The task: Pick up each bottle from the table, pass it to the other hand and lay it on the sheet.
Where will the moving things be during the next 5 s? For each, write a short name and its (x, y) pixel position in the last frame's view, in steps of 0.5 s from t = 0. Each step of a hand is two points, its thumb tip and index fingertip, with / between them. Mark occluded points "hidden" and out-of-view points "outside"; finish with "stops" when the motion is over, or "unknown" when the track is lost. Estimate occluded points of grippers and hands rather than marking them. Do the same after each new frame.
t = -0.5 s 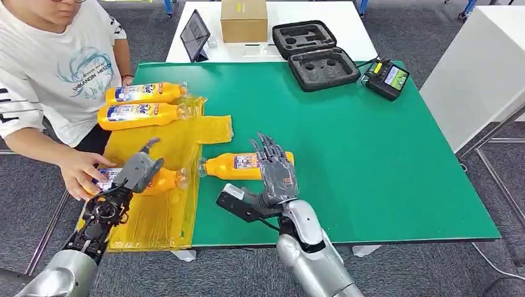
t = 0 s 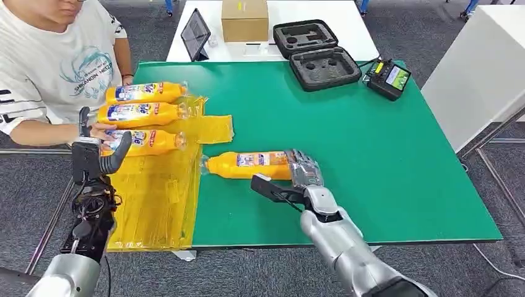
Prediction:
orange detergent bottle: (250, 165) (251, 166) (251, 167) (253, 166) (256, 166) (251, 167) (250, 160) (253, 149) (256, 138) (235, 149) (206, 168)
left robot hand: (128, 134)/(85, 108) (132, 135)/(85, 106) (136, 137)/(84, 104) (142, 139)/(92, 106) (145, 142)/(97, 108) (146, 144)/(98, 111) (147, 151)/(109, 123) (150, 163)/(129, 141) (154, 175)/(148, 159) (172, 184)/(174, 168) (187, 188)/(187, 167)
right robot hand: (277, 185)/(287, 152) (277, 185)/(285, 148) (276, 185)/(283, 144) (278, 187)/(280, 151) (281, 187)/(284, 154) (278, 188)/(279, 156) (274, 186)/(278, 154) (269, 183)/(281, 150) (265, 179)/(284, 146) (249, 191)/(266, 155) (227, 209)/(239, 170)
human hand on the left: (116, 126)/(113, 138) outside outside outside outside outside outside outside (102, 154)/(105, 164) stops

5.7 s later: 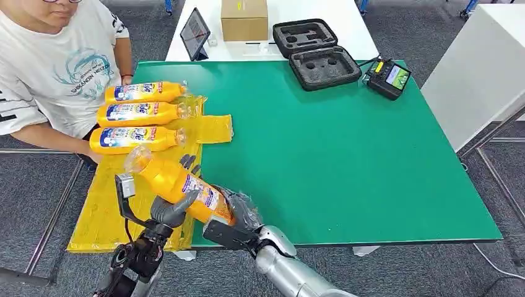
orange detergent bottle: (182, 188) (182, 188) (177, 185) (142, 166) (138, 170) (144, 180) (148, 185) stops
left robot hand: (197, 191)/(199, 167) (195, 188)/(199, 170) (193, 185)/(189, 167) (169, 168)/(131, 156) (158, 177)/(134, 159) (150, 193)/(154, 166) (160, 200)/(167, 165) (169, 198)/(162, 158) (134, 182)/(100, 152) (99, 166)/(39, 146) (79, 159)/(8, 145)
right robot hand: (208, 223)/(214, 186) (206, 224)/(213, 186) (199, 225)/(205, 178) (194, 216)/(207, 156) (186, 216)/(209, 146) (175, 217)/(209, 140) (169, 219)/(202, 142) (168, 217)/(196, 146) (178, 209)/(210, 142) (189, 200)/(225, 137) (231, 177)/(275, 128)

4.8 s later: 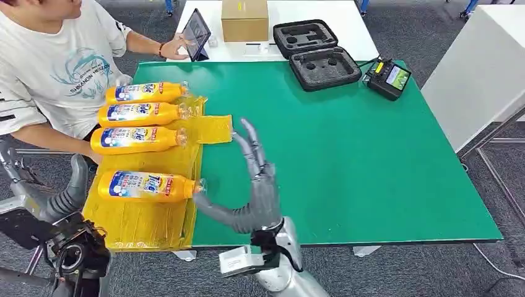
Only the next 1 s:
left robot hand: (78, 157)/(2, 143) (91, 165)/(18, 148) (111, 176)/(34, 154)
right robot hand: (195, 195)/(234, 135) (241, 181)/(286, 135) (258, 186)/(304, 146)

